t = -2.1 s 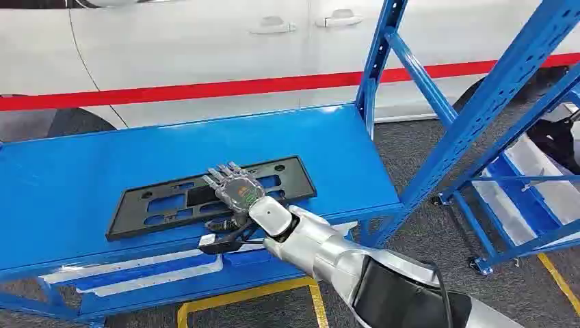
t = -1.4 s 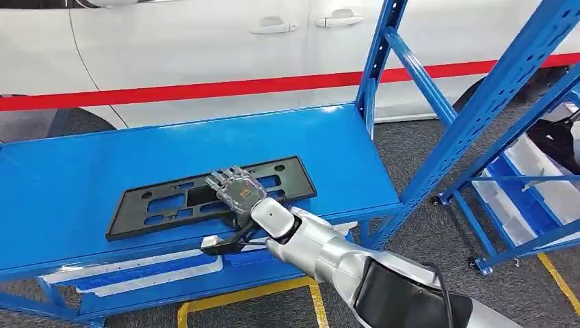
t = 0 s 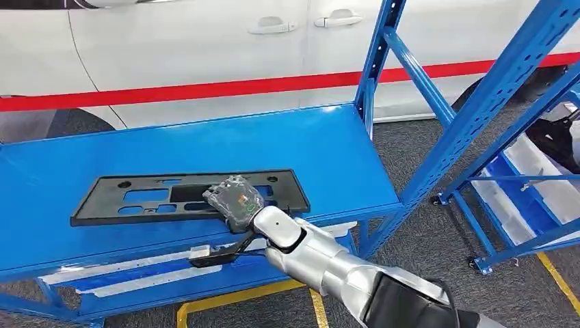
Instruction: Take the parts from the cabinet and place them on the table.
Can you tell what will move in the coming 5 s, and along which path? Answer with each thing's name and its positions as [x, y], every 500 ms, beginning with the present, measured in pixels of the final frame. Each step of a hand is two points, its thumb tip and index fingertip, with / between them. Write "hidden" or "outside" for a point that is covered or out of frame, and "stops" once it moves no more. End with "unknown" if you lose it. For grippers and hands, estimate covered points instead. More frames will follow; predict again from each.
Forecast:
black license plate holder: [193, 196] [188, 199] [166, 195] [139, 228] [112, 261] [104, 272] [108, 269] [112, 265] [115, 265] stops
right robot hand: [215, 211]/[205, 197] [213, 215]/[203, 200] [205, 215]/[193, 198] [193, 246]/[176, 226] [181, 277]/[159, 254] [179, 288]/[158, 264] [184, 286]/[167, 263] [189, 285]/[176, 261] [191, 284]/[179, 260] stops

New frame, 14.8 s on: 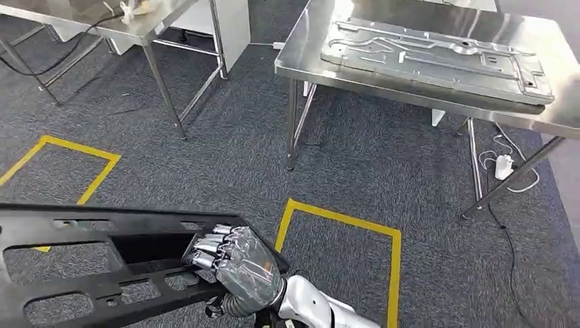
black license plate holder: [121, 261] [123, 263] [122, 263] [121, 263] [120, 262] [120, 259] [132, 251] [164, 235] [232, 208] [305, 182] [353, 101]
right robot hand: [193, 282]/[183, 259] [195, 283]/[185, 261] [194, 284]/[184, 262] [193, 284]/[183, 262] [192, 282]/[181, 260] [191, 278]/[179, 256] [200, 271]/[189, 249] [223, 257]/[212, 236] [270, 230]/[260, 209] [320, 200]/[310, 181] [352, 116]/[343, 98]

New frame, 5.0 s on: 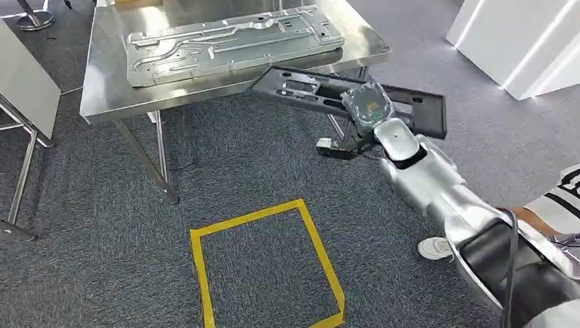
black license plate holder: [353, 101] [246, 117] [188, 182] [169, 183] [159, 161] [148, 139] [149, 140] [159, 140] [163, 136] [168, 139] [173, 143]
right robot hand: [352, 116]/[343, 98] [249, 132]/[238, 121] [192, 191]/[180, 183] [176, 190]/[164, 182] [164, 170]/[151, 160] [152, 150]/[139, 139] [154, 151]/[140, 140] [162, 151]/[149, 140] [165, 146]/[153, 136] [170, 148]/[158, 138] [175, 152]/[163, 143]

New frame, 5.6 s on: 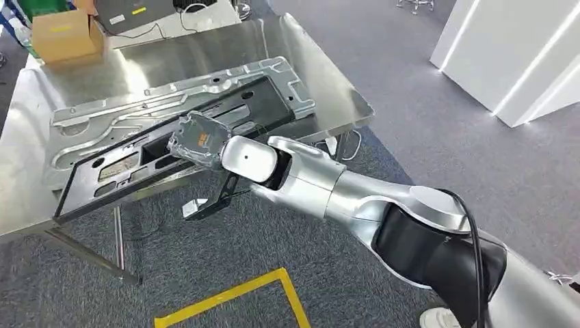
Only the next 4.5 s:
black license plate holder: [179, 149] [163, 152] [156, 160] [154, 164] [164, 169] [171, 176] [176, 175] [183, 178] [191, 182] [186, 183]
right robot hand: [181, 157]/[169, 148] [168, 158]/[156, 150] [161, 165]/[149, 157] [160, 169]/[148, 161] [170, 175]/[158, 167] [177, 180]/[165, 172] [180, 179]/[169, 172] [188, 183]/[177, 176] [197, 188]/[185, 180] [192, 188]/[180, 179]

